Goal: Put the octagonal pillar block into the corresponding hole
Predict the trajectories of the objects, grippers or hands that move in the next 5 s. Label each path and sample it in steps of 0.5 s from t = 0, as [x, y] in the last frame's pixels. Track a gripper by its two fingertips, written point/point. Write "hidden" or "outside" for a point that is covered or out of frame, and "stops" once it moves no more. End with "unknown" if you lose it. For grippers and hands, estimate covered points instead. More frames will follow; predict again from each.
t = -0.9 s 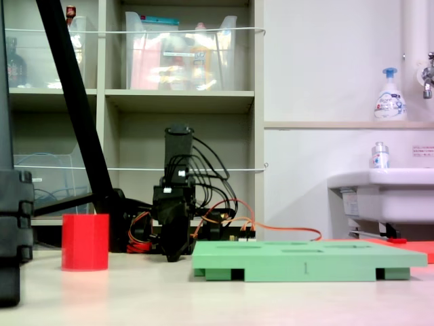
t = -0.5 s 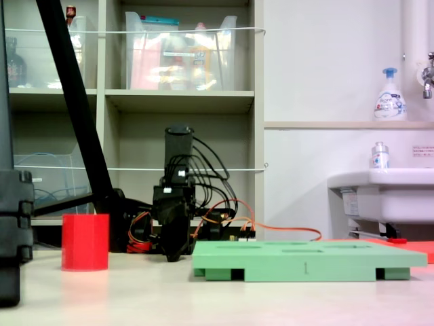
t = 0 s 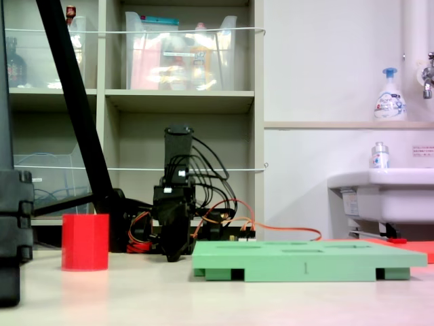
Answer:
red octagonal pillar block: [85, 242] [85, 242] [85, 242] [85, 242] [85, 242] [85, 242] [88, 240] [96, 235] [132, 205] [236, 196] [271, 210]
gripper: [176, 294]/[178, 277] [159, 281]/[173, 270] [147, 224]/[161, 210] [134, 200]/[148, 190] [123, 212]/[131, 214] [124, 223]/[128, 235] [126, 229]/[127, 240] [129, 216]/[132, 227] [144, 196]/[167, 198] [197, 191]/[244, 192] [223, 200]/[267, 203]

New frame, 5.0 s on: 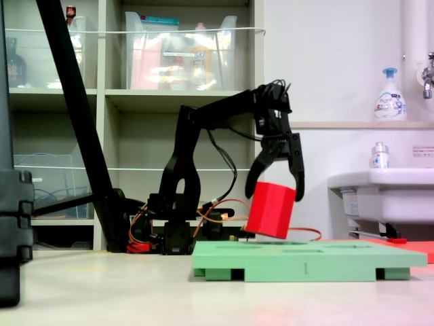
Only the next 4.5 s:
red octagonal pillar block: [271, 210] [285, 217] [290, 223] [288, 230] [286, 239] stops
gripper: [223, 200]/[267, 203] [239, 211]/[282, 213] [244, 215]/[286, 217] [242, 221]/[285, 224] [224, 199]/[293, 202] [186, 149]/[220, 119] [171, 244]/[177, 225] [175, 293]/[176, 273] stops

